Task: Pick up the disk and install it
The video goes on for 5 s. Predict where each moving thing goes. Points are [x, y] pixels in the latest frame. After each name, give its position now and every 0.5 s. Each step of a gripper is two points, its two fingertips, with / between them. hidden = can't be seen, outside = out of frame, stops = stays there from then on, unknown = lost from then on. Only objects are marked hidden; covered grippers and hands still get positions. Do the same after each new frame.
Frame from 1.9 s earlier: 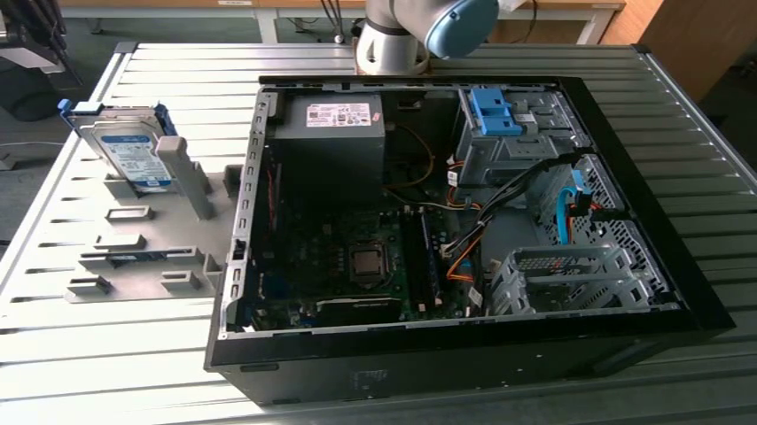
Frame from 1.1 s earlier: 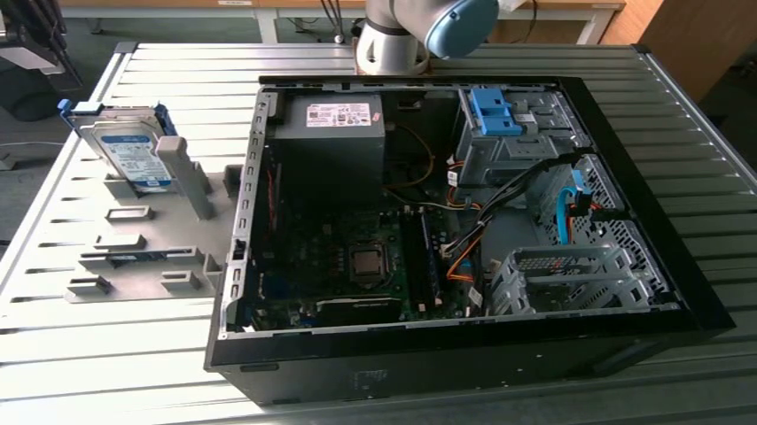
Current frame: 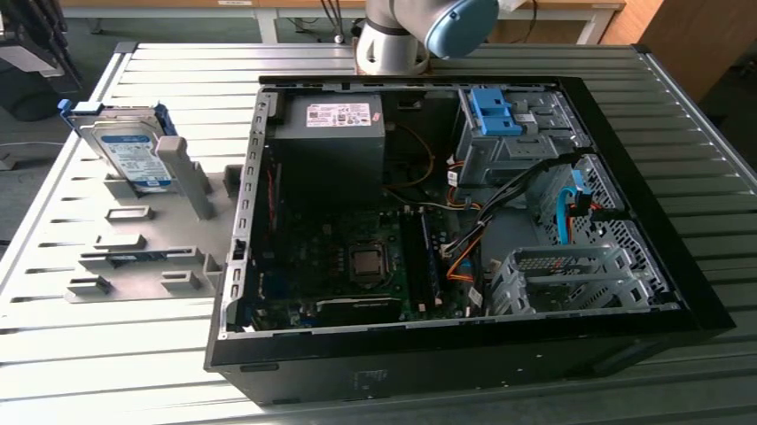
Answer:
black robot gripper: [71, 91]/[80, 70] [71, 94]/[80, 72] [71, 94]/[80, 73] [71, 94]/[80, 73] [71, 95]/[81, 74] [72, 98]/[81, 76] [72, 105]/[85, 80] [72, 114]/[89, 85] [74, 120]/[93, 90] [78, 124]/[97, 96] [79, 125]/[98, 96]

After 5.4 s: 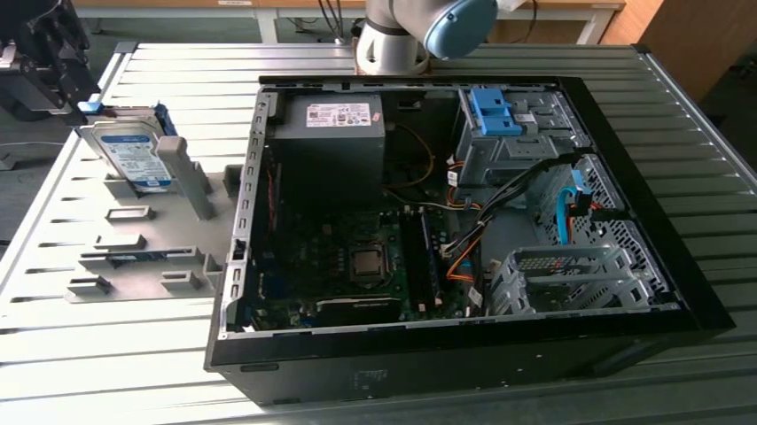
black robot gripper: [79, 125]/[98, 97] [80, 126]/[99, 98] [80, 127]/[99, 99] [82, 129]/[101, 101] [84, 132]/[103, 104] [87, 135]/[105, 107] [88, 136]/[105, 109] stops

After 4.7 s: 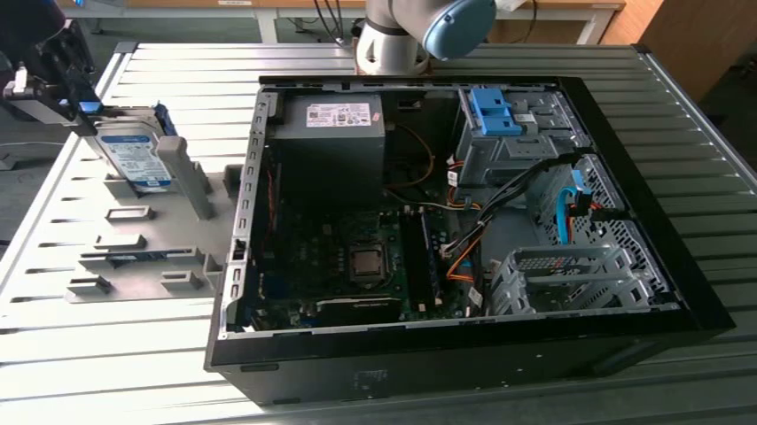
black robot gripper: [89, 135]/[103, 112] [89, 135]/[102, 114] [90, 137]/[102, 117] [91, 138]/[102, 120] [93, 140]/[103, 122] stops

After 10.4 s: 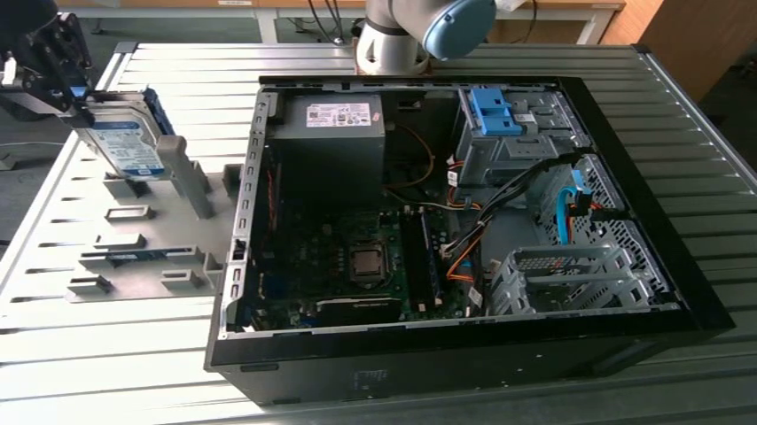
hard disk in blue caddy: [125, 135] [125, 134] [125, 133] [124, 133] [124, 132] [123, 130] [122, 128] [121, 127] [119, 125] stops
black robot gripper: [84, 126]/[90, 113] [83, 126]/[89, 113] [83, 125]/[89, 112] [82, 124]/[88, 111] [81, 123]/[87, 110] [80, 121]/[86, 108] [78, 119]/[84, 106] [77, 117]/[83, 104] [76, 114]/[82, 102] stops

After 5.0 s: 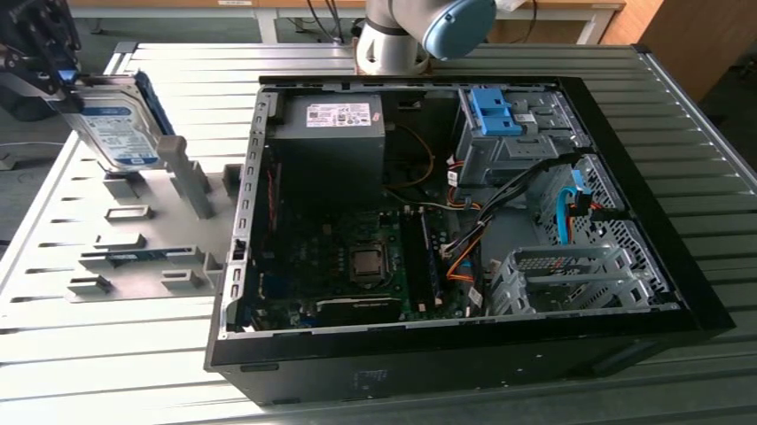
hard disk in blue caddy: [117, 122] [116, 119] [114, 115] [112, 112] [109, 108] [107, 104] [106, 101] [104, 98] [101, 95] [100, 91] [98, 88]
black robot gripper: [72, 111]/[78, 98] [70, 107]/[76, 94] [67, 103]/[73, 90] [64, 99]/[70, 86] [61, 94]/[67, 81] [58, 90]/[64, 77] [55, 87]/[61, 74] [53, 84]/[59, 71] [50, 81]/[56, 68] [48, 77]/[53, 64] [45, 73]/[51, 60]

